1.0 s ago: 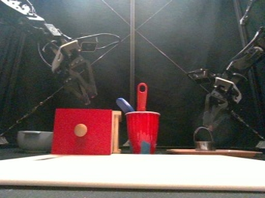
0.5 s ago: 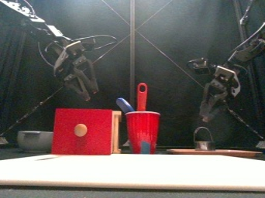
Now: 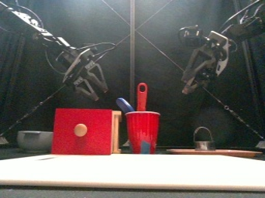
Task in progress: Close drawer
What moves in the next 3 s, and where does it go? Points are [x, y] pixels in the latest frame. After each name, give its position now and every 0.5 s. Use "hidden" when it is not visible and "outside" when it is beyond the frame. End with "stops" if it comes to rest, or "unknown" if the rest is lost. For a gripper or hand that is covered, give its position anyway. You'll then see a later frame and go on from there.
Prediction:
robot's left gripper: [95, 86] [94, 92] [98, 102] [99, 109] [95, 113] stops
robot's right gripper: [190, 74] [172, 65] [132, 73] [96, 82] [82, 100] [78, 103] [80, 106]

